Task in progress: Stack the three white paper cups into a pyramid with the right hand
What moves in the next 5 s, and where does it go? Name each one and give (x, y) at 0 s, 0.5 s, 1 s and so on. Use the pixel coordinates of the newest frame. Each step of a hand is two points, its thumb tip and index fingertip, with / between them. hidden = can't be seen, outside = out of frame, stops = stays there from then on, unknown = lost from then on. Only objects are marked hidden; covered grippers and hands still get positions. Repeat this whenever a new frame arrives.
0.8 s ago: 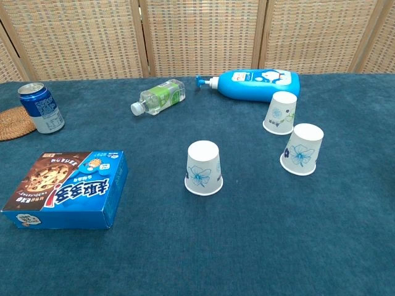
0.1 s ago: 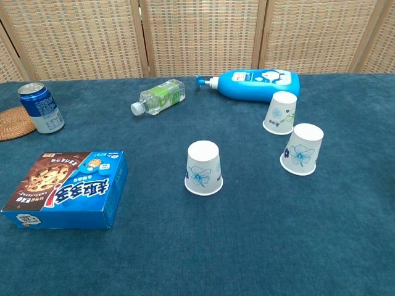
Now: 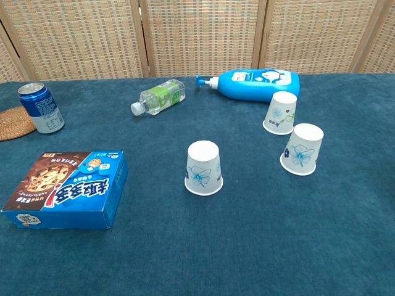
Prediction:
white paper cup with blue flower: (302, 150) (302, 150) (302, 150) (302, 150) (302, 152) (293, 157) (270, 160) (252, 163) (247, 166) stops
right hand: outside outside (356, 146)/(325, 100) (334, 154)/(308, 116) (322, 163)/(302, 127) (305, 168)/(289, 132) (283, 171)/(266, 135) (265, 174)/(249, 139) (265, 175)/(245, 136) (287, 164)/(257, 108) (311, 126)/(285, 78)

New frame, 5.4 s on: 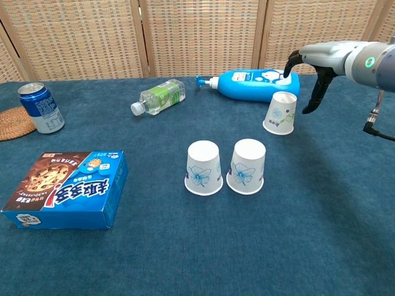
white paper cup with green flower: (281, 113) (281, 114) (279, 117) (277, 120) (281, 109) (278, 95) (253, 113) (236, 126) (235, 130) (229, 129) (229, 129)
right hand: (303, 112)/(285, 77) (298, 115)/(283, 85) (294, 124)/(283, 96) (289, 127)/(279, 99) (294, 116)/(284, 86) (293, 104)/(280, 68) (270, 123)/(255, 82) (252, 136)/(238, 96) (252, 139)/(238, 101) (255, 131)/(238, 97) (296, 115)/(275, 74)

